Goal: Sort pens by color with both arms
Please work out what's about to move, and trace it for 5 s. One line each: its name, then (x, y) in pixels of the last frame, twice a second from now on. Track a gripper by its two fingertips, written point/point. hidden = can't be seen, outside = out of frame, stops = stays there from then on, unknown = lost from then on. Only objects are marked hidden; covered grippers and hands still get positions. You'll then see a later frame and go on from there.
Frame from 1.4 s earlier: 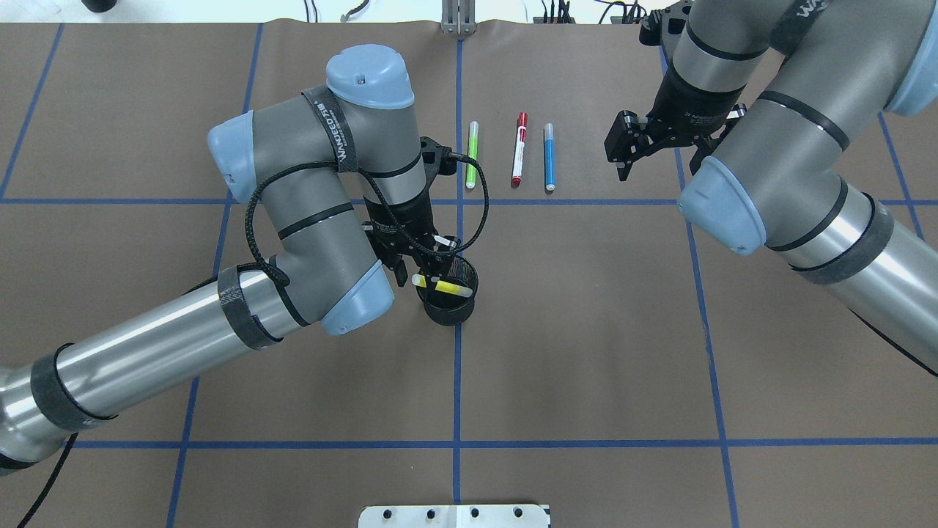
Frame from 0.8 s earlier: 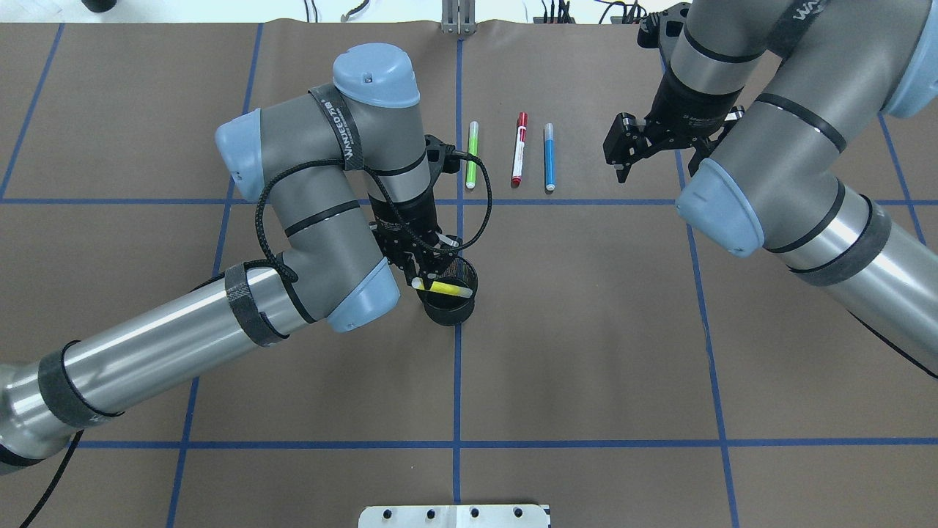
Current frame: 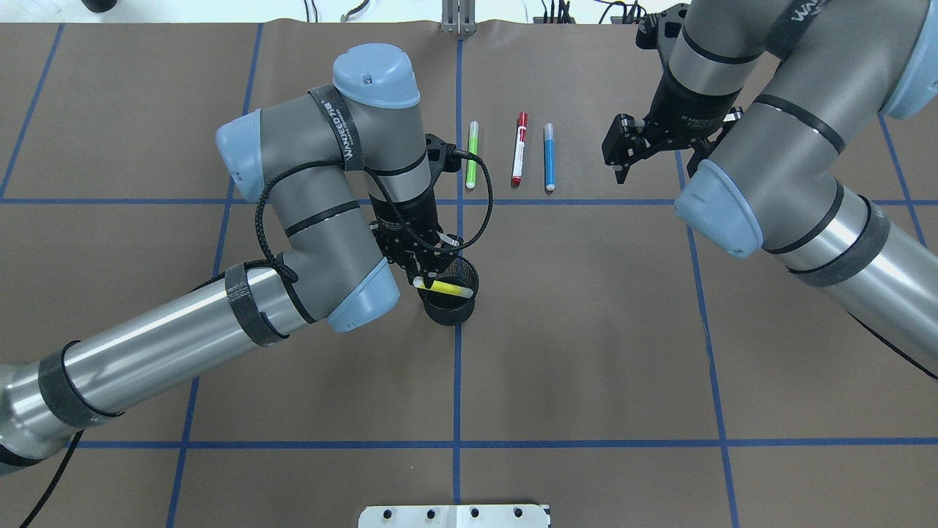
yellow highlighter pen: (443, 287) (443, 278) (430, 242) (419, 198) (407, 159) (393, 126) (432, 126) (440, 131) (444, 137) (449, 143) (450, 144)
robot's left gripper: (416, 279)/(429, 282) (421, 272)/(433, 274) (409, 237)/(421, 239) (392, 190)/(405, 191) (383, 154)/(396, 152) (388, 128)/(399, 126) (420, 129)/(430, 127) (431, 134)/(442, 132) (408, 142)/(456, 133) (377, 149)/(429, 149) (260, 125)/(321, 139)
robot's right gripper: (620, 179)/(686, 175) (619, 179)/(685, 174) (618, 177)/(684, 173) (618, 177)/(684, 172) (620, 177)/(686, 172) (621, 177)/(687, 172) (620, 177)/(686, 172) (621, 177)/(687, 173) (623, 173)/(689, 169) (669, 154)/(734, 145) (757, 143)/(818, 130)

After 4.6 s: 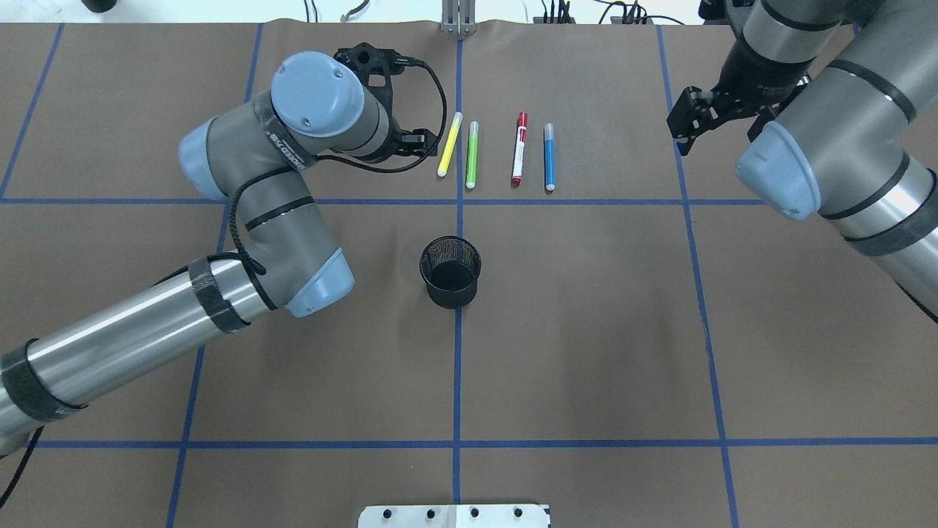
robot's left gripper: (366, 148)/(420, 150) (234, 118)/(296, 134) (23, 69)/(84, 96) outside outside outside outside stops
robot's right gripper: (682, 152)/(747, 142) (771, 143)/(831, 129) (897, 146)/outside outside outside outside outside outside outside stops

